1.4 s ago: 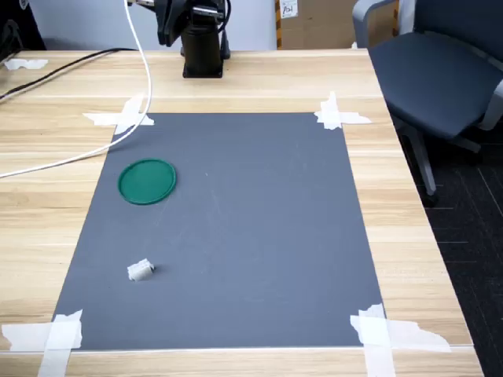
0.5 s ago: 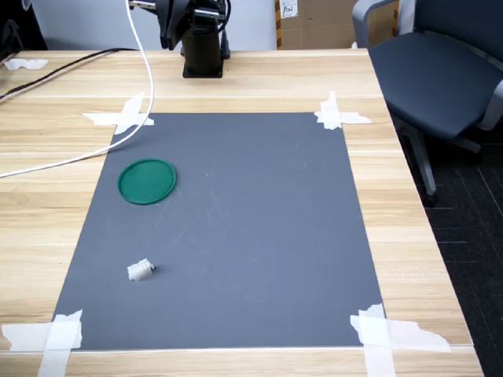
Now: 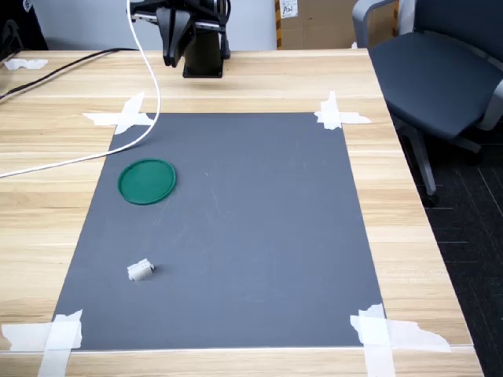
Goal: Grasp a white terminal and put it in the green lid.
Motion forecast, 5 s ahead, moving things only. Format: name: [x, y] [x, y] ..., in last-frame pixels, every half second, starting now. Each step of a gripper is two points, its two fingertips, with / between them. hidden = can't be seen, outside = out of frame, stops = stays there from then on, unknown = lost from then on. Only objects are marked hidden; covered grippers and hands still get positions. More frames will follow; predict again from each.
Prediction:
gripper: [174, 64]/[174, 64] [179, 67]/[179, 67] [164, 57]/[164, 57] [134, 68]/[134, 68] [86, 87]/[86, 87] [36, 109]/[36, 109] [32, 144]/[28, 144] [66, 156]/outside [104, 150]/[36, 177] [130, 171]/[73, 202] [135, 205]/[80, 235]

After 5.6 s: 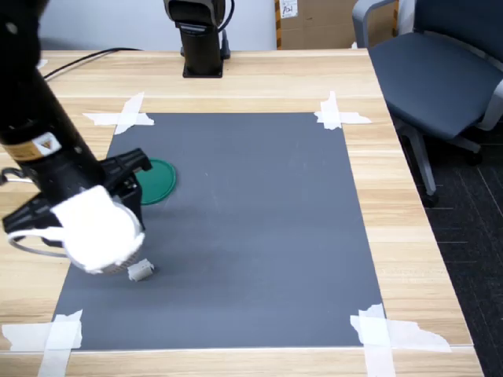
white terminal block: [141, 270] hidden hidden hidden hidden hidden hidden [106, 183] [127, 147] [118, 148] [128, 156]
gripper: [143, 224]/[91, 254] [156, 238]/[107, 267] [160, 251]/[113, 279] [160, 259]/[114, 287] [153, 266]/[127, 281] [152, 263]/[127, 278] [130, 237]/[99, 253] [123, 174]/[88, 188] [150, 142]/[124, 155] [131, 142]/[108, 153] [145, 150]/[124, 162]

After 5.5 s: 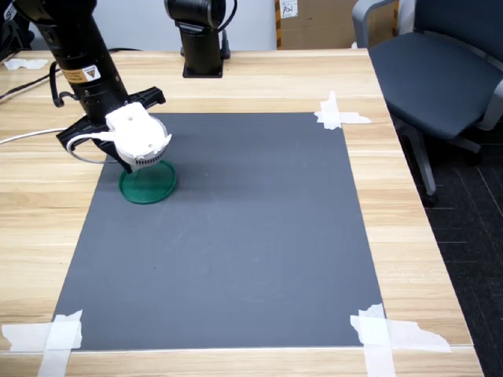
white terminal block: [139, 163] [149, 168] stops
gripper: [149, 158]/[129, 170] [159, 156]/[133, 172] [155, 156]/[125, 171] [122, 143]/[112, 145] [112, 100]/[112, 100] [129, 37]/[129, 37] outside outside [186, 27]/[186, 27] [190, 38]/[190, 38] [190, 38]/[190, 38]

